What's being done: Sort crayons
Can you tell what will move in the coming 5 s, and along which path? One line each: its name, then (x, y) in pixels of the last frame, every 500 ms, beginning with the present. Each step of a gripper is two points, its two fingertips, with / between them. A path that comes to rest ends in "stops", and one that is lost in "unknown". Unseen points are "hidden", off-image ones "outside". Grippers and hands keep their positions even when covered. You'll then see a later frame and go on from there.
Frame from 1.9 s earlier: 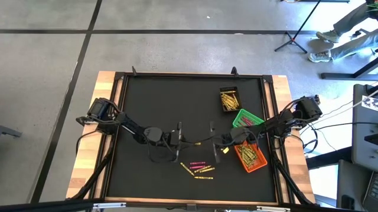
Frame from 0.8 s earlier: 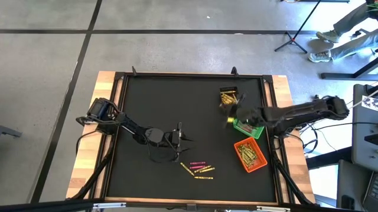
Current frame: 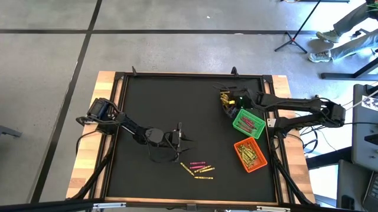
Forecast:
pale yellow crayon: (187, 169) (187, 169) (187, 169) (187, 169) (185, 175) (195, 160) (198, 151) (196, 151) (196, 150) (212, 149) (235, 151)
left gripper: (194, 141)/(193, 148) (190, 152)/(187, 160) (185, 164)/(181, 173) (186, 166)/(182, 173) (185, 173)/(183, 176) (194, 158)/(193, 160) (197, 151)/(197, 152) (196, 150)/(196, 152) (196, 150)/(196, 151) (196, 148)/(192, 155) (196, 148)/(191, 156)
right gripper: (225, 95)/(225, 102) (216, 125)/(219, 135) (208, 155)/(212, 167) (206, 156)/(210, 167) (206, 157)/(210, 168) (207, 153)/(210, 164) (202, 147)/(205, 160) (198, 146)/(201, 156) (198, 148)/(199, 152) (213, 148)/(214, 150) (235, 149)/(235, 153)

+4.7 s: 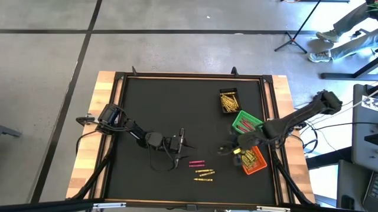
pale yellow crayon: (222, 148) (244, 153) (245, 154) stops
pale yellow crayon: (207, 174) (207, 174) (207, 174) (207, 174) (207, 174) (207, 174) (207, 175) (209, 173) (220, 166) (242, 153) (245, 152)
left gripper: (196, 148)/(191, 156) (197, 148)/(191, 157) (197, 148)/(193, 156) (197, 149)/(194, 156) (198, 149)/(196, 156) (198, 149)/(196, 156) (198, 149)/(196, 156) (198, 149)/(196, 156) (198, 150)/(196, 157) (198, 151)/(196, 159) (200, 157)/(197, 165)
right gripper: (223, 147)/(223, 150) (243, 150)/(242, 155) (232, 156)/(232, 162) (220, 162)/(222, 169) (209, 168)/(212, 177) (209, 170)/(212, 176) (211, 172)/(212, 175) (212, 172)/(213, 174) (221, 165)/(222, 167) (243, 151)/(243, 154) (244, 149)/(243, 154)

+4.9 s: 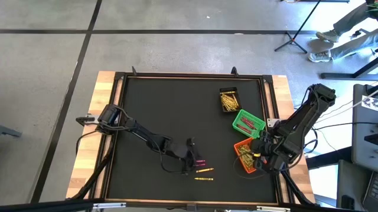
pink crayon: (197, 161) (197, 161) (198, 159) (200, 158) (210, 153) (209, 147) (212, 145) (214, 143) (236, 129) (244, 126) (246, 125)
left gripper: (200, 157)/(197, 165) (198, 158)/(196, 165) (197, 157)/(196, 161) (200, 157)/(199, 159) (208, 152)/(207, 155) (207, 147)/(206, 149) (206, 145)/(205, 149) (205, 144)/(204, 150) (204, 145)/(201, 151) stops
right gripper: (245, 150)/(244, 153) (240, 148)/(240, 158) (237, 150)/(238, 161) (233, 149)/(234, 159) (226, 145)/(227, 157) (219, 145)/(219, 156) (217, 143)/(217, 150) (216, 142)/(216, 145) (236, 128)/(236, 130) (241, 123)/(240, 129) (233, 126)/(231, 138)

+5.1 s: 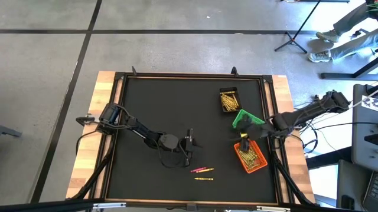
pink crayon: (198, 170) (198, 170) (198, 170) (198, 170) (200, 159) (202, 149) (204, 139) (204, 138) (203, 137) (220, 130) (241, 122)
left gripper: (204, 147)/(201, 154) (196, 168)/(192, 175) (195, 167)/(193, 174) (195, 168)/(194, 171) (197, 158)/(196, 161) (199, 148)/(199, 150) (201, 138)/(201, 140) (201, 138)/(201, 140) (200, 137)/(200, 140) (200, 136)/(197, 144) (200, 136)/(197, 144)
right gripper: (231, 127)/(229, 140) (216, 141)/(219, 154) (207, 151)/(210, 163) (207, 151)/(210, 163) (209, 146)/(212, 158) (211, 141)/(214, 153) (213, 136)/(217, 148) (210, 136)/(212, 143) (207, 136)/(207, 139) (222, 128)/(222, 131) (241, 120)/(241, 124)

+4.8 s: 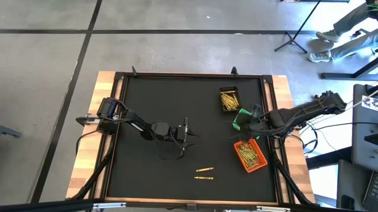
yellow crayon: (205, 170) (205, 170) (205, 170) (205, 170) (205, 170) (205, 169) (204, 168) (206, 166) (216, 151) (224, 112) (226, 104)
right gripper: (242, 121)/(242, 123) (240, 118)/(239, 126) (230, 126)/(230, 136) (216, 145)/(218, 155) (206, 160)/(210, 170) (204, 163)/(207, 171) (205, 165)/(207, 169) (208, 165)/(209, 167) (218, 149)/(219, 152) (226, 111)/(226, 114) (227, 102)/(226, 108)

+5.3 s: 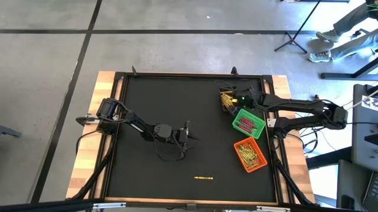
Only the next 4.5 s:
yellow crayon: (204, 178) (204, 178) (204, 178) (204, 178) (204, 178) (204, 178) (203, 176) (210, 165) (221, 123) (227, 101)
left gripper: (200, 140)/(195, 148) (199, 138)/(195, 147) (199, 137)/(196, 145) (201, 138)/(199, 146) (202, 140)/(202, 146) (203, 140)/(203, 146) (203, 140)/(203, 146) (201, 140)/(200, 147) (198, 139)/(197, 146) (198, 135)/(197, 142)
right gripper: (228, 96)/(227, 104) (220, 117)/(219, 125) (212, 151)/(215, 159) (206, 169)/(210, 178) (204, 172)/(207, 180) (204, 174)/(206, 179) (206, 174)/(206, 177) (213, 163)/(213, 166) (224, 123)/(223, 125) (229, 101)/(228, 104)

